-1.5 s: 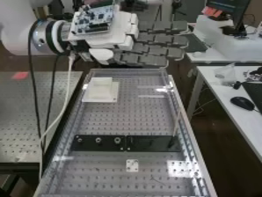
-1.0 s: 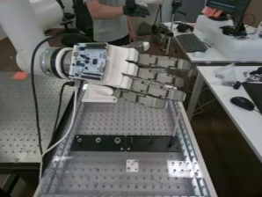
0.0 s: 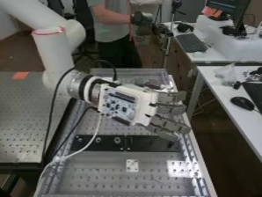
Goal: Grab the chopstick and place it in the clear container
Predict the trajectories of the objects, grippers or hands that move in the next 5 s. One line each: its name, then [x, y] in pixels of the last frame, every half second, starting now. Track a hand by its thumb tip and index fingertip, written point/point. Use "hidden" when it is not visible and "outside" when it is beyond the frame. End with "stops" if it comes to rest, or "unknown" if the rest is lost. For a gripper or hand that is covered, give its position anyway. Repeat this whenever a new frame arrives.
white and grey robot hand: [165, 88]/[185, 94] [168, 92]/[190, 100] [171, 97]/[194, 105] [172, 102]/[193, 109] [173, 107]/[191, 113] [174, 112]/[188, 117] [175, 113]/[190, 119] [175, 115]/[189, 120] [175, 116]/[185, 119] [174, 118]/[179, 118] [175, 116]/[181, 115]
human hand in black glove on the left: [148, 23]/[153, 20] [151, 25]/[156, 24] [154, 28]/[160, 28] [155, 29]/[161, 29] [156, 29]/[163, 29] [157, 30]/[164, 29] [157, 30]/[164, 30] [157, 31]/[163, 31] [157, 31]/[162, 32] [158, 31]/[160, 31] [158, 29]/[160, 29]

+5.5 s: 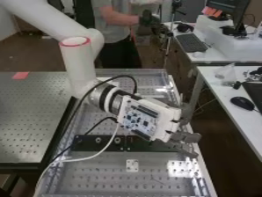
light wooden chopstick: [178, 113] [174, 90] [168, 71] [154, 62] [147, 53] [145, 64] [142, 75] [142, 81] [144, 84] [146, 86] [150, 88]
white and grey robot hand: [178, 106]/[185, 106] [175, 76]/[181, 76] [169, 50]/[175, 51] [155, 42]/[161, 43] [149, 40]/[154, 40] [147, 53]/[152, 53] [145, 67]/[150, 66] [145, 74]/[150, 73] [145, 77]/[150, 77] [147, 79]/[156, 79] [150, 79]/[165, 80]
human hand in black glove on the left: [157, 22]/[159, 22] [153, 12]/[156, 13] [150, 4]/[152, 5] [147, 4]/[149, 5] [145, 4]/[147, 5] [145, 10]/[147, 11] [145, 15]/[147, 16] [145, 18]/[147, 19] [145, 19]/[147, 20] [145, 19]/[149, 20] [146, 17]/[151, 18]
bare human hand on the right: [134, 40]/[133, 44] outside outside outside outside outside [133, 33]/[132, 37] stops

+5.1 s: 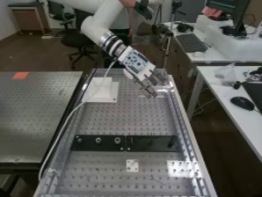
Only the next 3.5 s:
white and grey robot hand: [151, 79]/[167, 80] [151, 55]/[173, 57] [156, 29]/[182, 32] [170, 12]/[202, 20] [181, 6]/[216, 11] [184, 4]/[220, 9] [184, 3]/[221, 7] [184, 2]/[222, 6]
human hand in black glove on the left: [146, 17]/[151, 18] [145, 7]/[151, 6] outside outside outside outside outside outside
bare human hand on the right: [134, 33]/[132, 38] [135, 34]/[133, 38] outside [163, 41]/[171, 44] [181, 42]/[192, 44] [181, 42]/[191, 45] [181, 42]/[191, 43] [181, 41]/[191, 42]

